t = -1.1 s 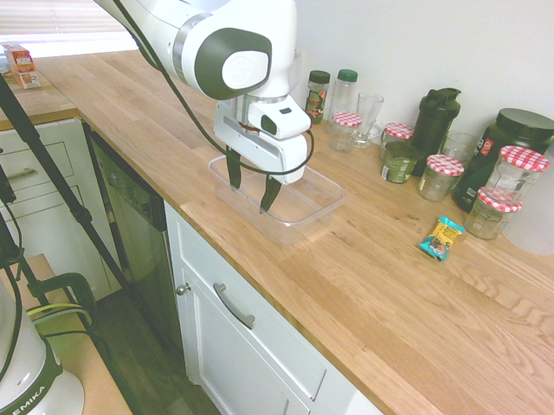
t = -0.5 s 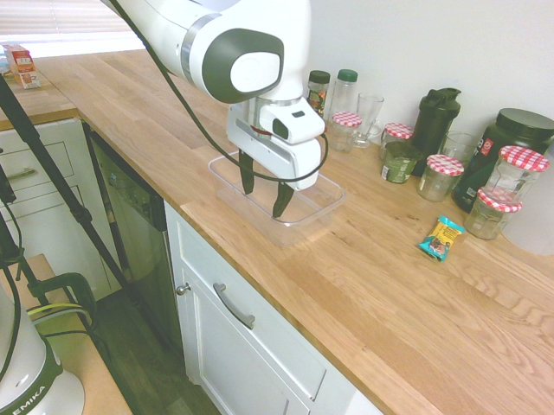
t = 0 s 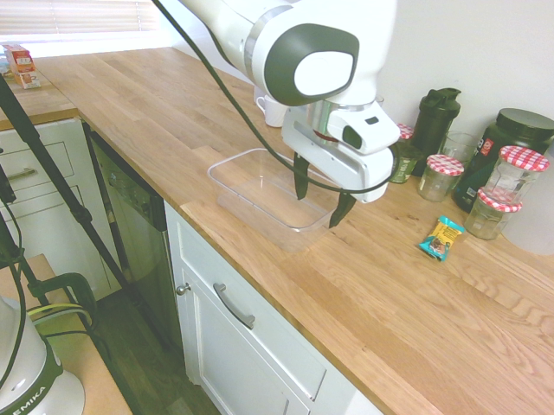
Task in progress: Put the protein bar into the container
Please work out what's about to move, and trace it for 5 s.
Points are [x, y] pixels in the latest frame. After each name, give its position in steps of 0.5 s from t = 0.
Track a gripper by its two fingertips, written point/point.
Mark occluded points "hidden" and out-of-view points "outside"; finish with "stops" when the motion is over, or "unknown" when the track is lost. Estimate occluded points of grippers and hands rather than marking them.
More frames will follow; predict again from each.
teal and yellow protein bar: [441, 239] [441, 239] [441, 239] [441, 239] [441, 239] [441, 239] [441, 238] [439, 237] [437, 235] [438, 218] [399, 192]
gripper: [333, 224]/[304, 197] [398, 219]/[364, 194] [434, 223]/[399, 202] [454, 237]/[418, 217] [452, 246]/[417, 226] [449, 251]/[415, 230] [450, 252]/[415, 231] [445, 248]/[421, 233] [440, 244]/[424, 234] [445, 227]/[430, 219] [410, 202]/[394, 194]

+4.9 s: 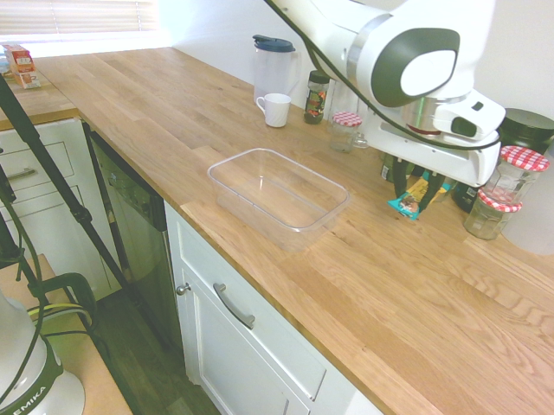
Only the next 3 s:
teal and yellow protein bar: [419, 195] [346, 182] [318, 163] [309, 164] [306, 176] [304, 194] [304, 206]
gripper: [424, 208]/[408, 200] [350, 192]/[334, 185] [320, 169]/[305, 164] [311, 170]/[298, 165] [308, 182]/[294, 178] [307, 195]/[294, 190] [311, 198]/[294, 191]

